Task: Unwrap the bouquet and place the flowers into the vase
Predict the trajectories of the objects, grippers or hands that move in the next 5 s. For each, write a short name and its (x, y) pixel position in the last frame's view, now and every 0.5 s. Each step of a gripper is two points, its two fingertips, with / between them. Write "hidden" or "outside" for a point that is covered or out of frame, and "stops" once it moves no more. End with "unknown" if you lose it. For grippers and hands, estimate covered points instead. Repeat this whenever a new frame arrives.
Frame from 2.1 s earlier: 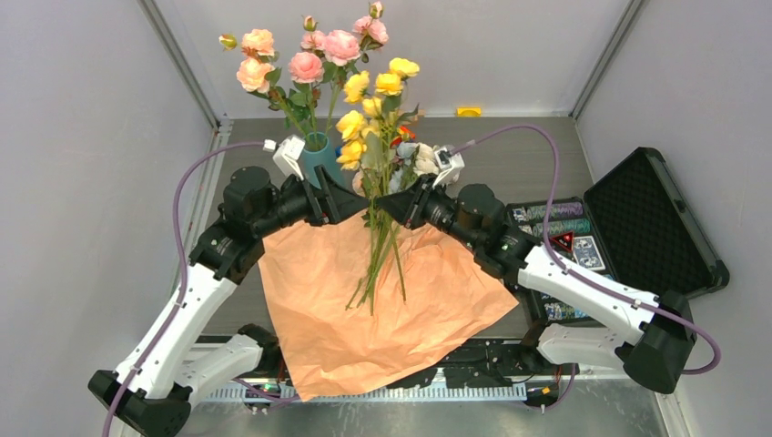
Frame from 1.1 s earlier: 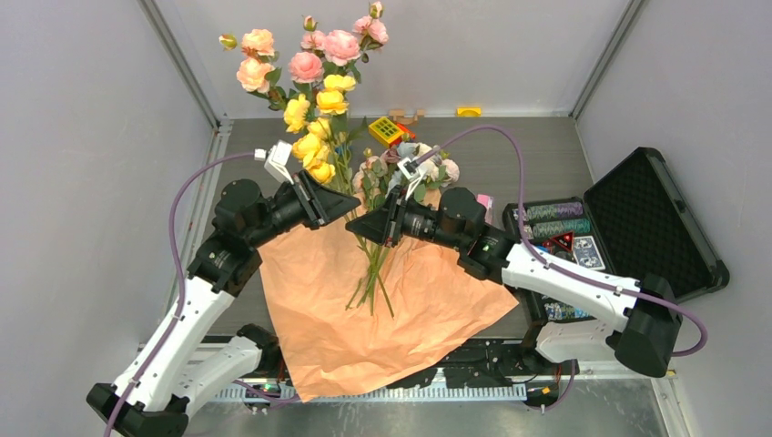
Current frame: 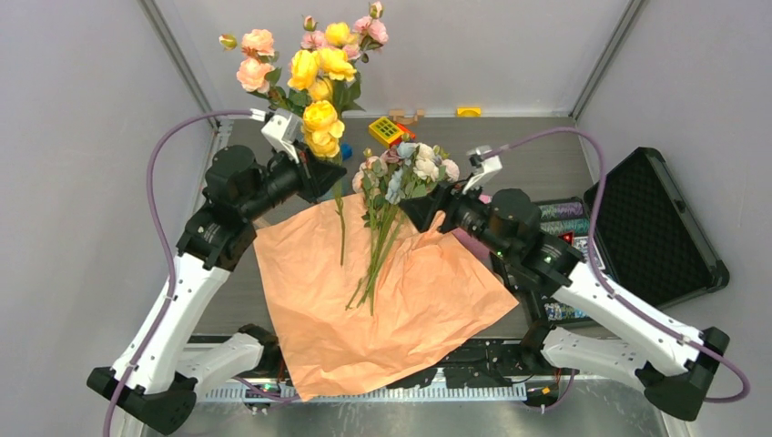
yellow rose stem: (326, 111) (291, 58) (287, 39) (291, 38) (301, 48) (312, 62) (317, 72) (320, 77) (320, 82) stops
robot's left gripper: (344, 167)/(345, 167) (311, 95)/(313, 95) (303, 55)/(304, 56) (304, 47)/(306, 47) (318, 66)/(320, 66) (328, 90)/(329, 90) (331, 103)/(332, 104) (329, 111)/(332, 113) (322, 119)/(336, 122) (304, 120)/(332, 127) (289, 151)/(321, 153)
robot's right gripper: (400, 203)/(425, 195) (452, 203)/(487, 196) (455, 206)/(491, 199) (452, 208)/(487, 200) (451, 211)/(486, 203) (449, 213)/(483, 205) (446, 215)/(480, 207) (445, 215)/(479, 207) stops

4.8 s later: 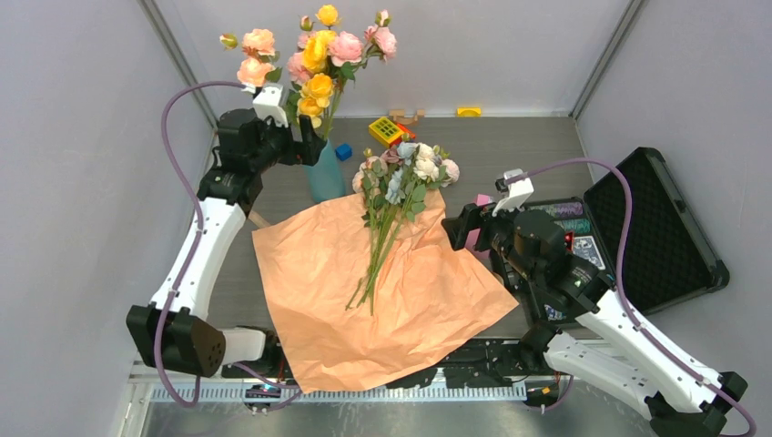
white rose stem: (410, 199) (410, 199) (410, 199) (410, 199) (410, 199) (409, 198) (410, 196) (422, 189) (432, 174) (422, 163) (379, 173)
robot's left gripper: (292, 136)/(324, 141) (290, 193)/(321, 195) (291, 208)/(322, 208) (288, 207)/(319, 208) (286, 207)/(318, 208) (285, 208)/(317, 209) (285, 208)/(317, 209) (284, 209)/(316, 210) (284, 209)/(316, 210) (322, 215)/(349, 224) (358, 190)/(372, 194)
robot's right gripper: (444, 220)/(476, 212) (431, 223)/(457, 221) (405, 229)/(427, 233) (393, 226)/(410, 230) (395, 227)/(406, 230) (397, 224)/(402, 225) (400, 225)/(400, 225) (413, 219)/(413, 219) (425, 209)/(425, 209) (418, 204)/(418, 204) (388, 218)/(388, 218)

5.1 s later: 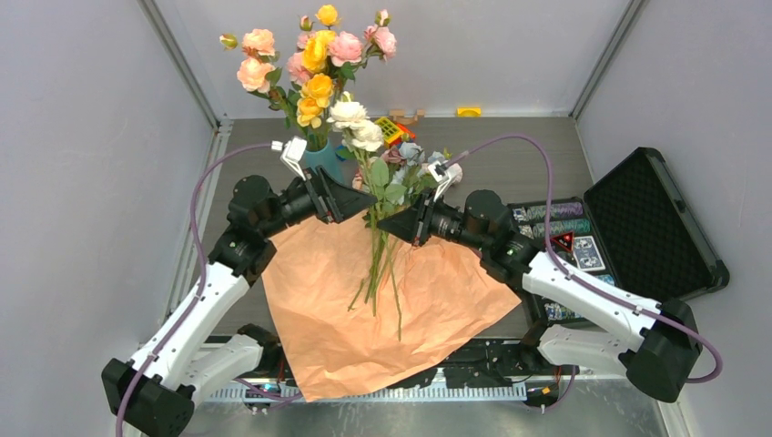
white rose stem: (369, 175) (363, 176) (362, 178) (354, 165) (316, 132) (256, 93) (206, 71) (202, 49) (212, 39) (244, 55) (260, 71)
robot's left gripper: (363, 195)/(376, 197) (374, 205)/(379, 205) (378, 206)/(378, 206) (370, 205)/(370, 205) (338, 169)/(339, 169) (279, 133)/(280, 133) (243, 101)/(244, 101) (238, 66)/(239, 66) (238, 45)/(239, 45) (280, 74)/(281, 74) (296, 97)/(297, 97)
robot's right gripper: (380, 223)/(380, 223) (372, 225)/(372, 225) (371, 226)/(371, 226) (379, 226)/(386, 223) (412, 221)/(440, 215) (442, 204)/(473, 202) stops

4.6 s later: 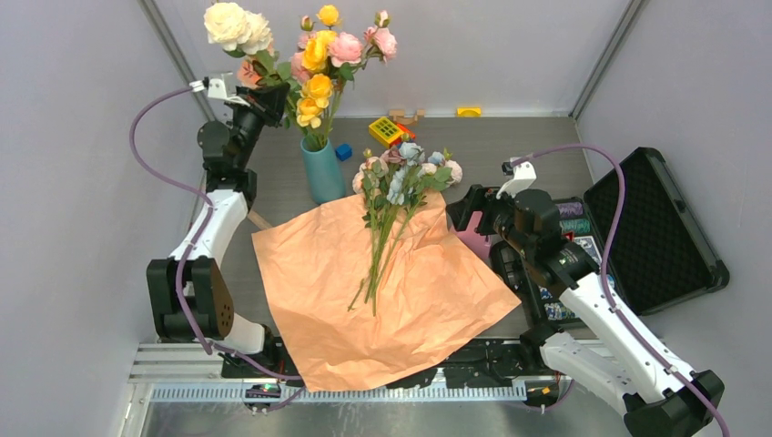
white rose stem: (256, 63) (262, 74) (269, 85) (273, 94) stops
robot's left gripper: (285, 82)/(286, 82) (301, 102)/(302, 102) (310, 118)/(313, 118) (303, 124)/(317, 125) (287, 128)/(316, 128) (282, 150)/(313, 147) (284, 176)/(315, 170) (286, 214)/(317, 211) stops
robot's right gripper: (449, 206)/(479, 205) (447, 207)/(477, 205) (443, 210)/(472, 208) (442, 211)/(471, 209) (444, 213)/(472, 211) (446, 216)/(474, 214) (439, 219)/(461, 219) (412, 235)/(429, 237) (400, 237)/(416, 240) (394, 232)/(406, 235) (397, 229)/(406, 232)

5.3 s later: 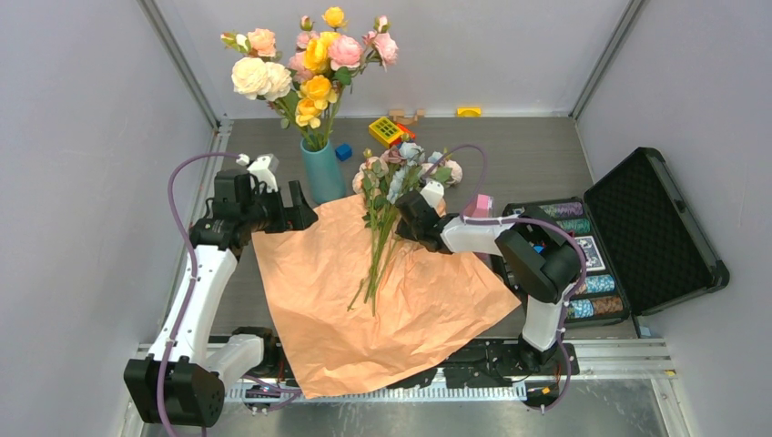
pale pink rose stem: (425, 199) (431, 193) (450, 184) (456, 172) (441, 159) (430, 148) (426, 148) (428, 151) (431, 154) (435, 157) (472, 134)
blue flower stem: (398, 199) (401, 196) (417, 187) (424, 179) (416, 173) (405, 160) (397, 159) (396, 159) (399, 162) (403, 165) (402, 171)
robot's left gripper: (286, 218)/(317, 216) (286, 218)/(317, 216) (286, 218)/(317, 216) (287, 219)/(317, 217) (289, 219)/(319, 217) (294, 216)/(323, 215) (349, 227)/(372, 228) (384, 223)/(405, 227) (397, 218)/(414, 223) (404, 228)/(405, 228) (402, 235)/(403, 235)
robot's right gripper: (400, 225)/(405, 227) (408, 223)/(410, 224) (429, 215)/(431, 216) (438, 204)/(440, 205) (427, 200)/(429, 200) (419, 187)/(421, 187) (413, 196)/(415, 196) (414, 200)/(416, 199) (416, 202)/(417, 202) (425, 202)/(427, 202) (450, 190)/(452, 190)

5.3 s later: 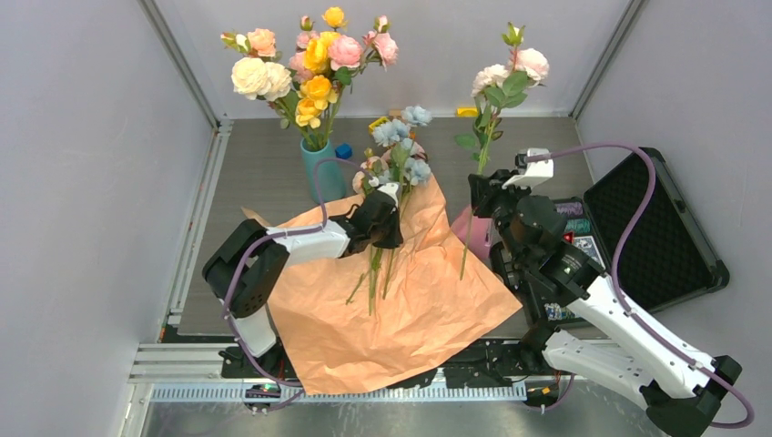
pale pink rose stem: (499, 116) (480, 118) (434, 139) (401, 153) (385, 162) (371, 161) (324, 109) (279, 66) (275, 46) (276, 55) (277, 75)
blue flower stem: (402, 175) (415, 195) (421, 203) stops
robot's left gripper: (400, 239)/(401, 239) (383, 225)/(411, 231) (390, 197)/(417, 207) (389, 185)/(410, 190) (392, 178)/(400, 176) (391, 181)/(391, 181) (343, 146)/(344, 146) (297, 92)/(299, 93) (291, 62)/(292, 62) (293, 74)/(294, 74) (298, 101)/(299, 101)
robot's right gripper: (472, 176)/(475, 176) (467, 179)/(469, 179) (434, 195)/(436, 194) (409, 210)/(411, 209) (400, 219)/(401, 218) (399, 220)/(400, 219) (420, 202)/(450, 193) (457, 194)/(490, 192) (463, 200)/(495, 198) stops

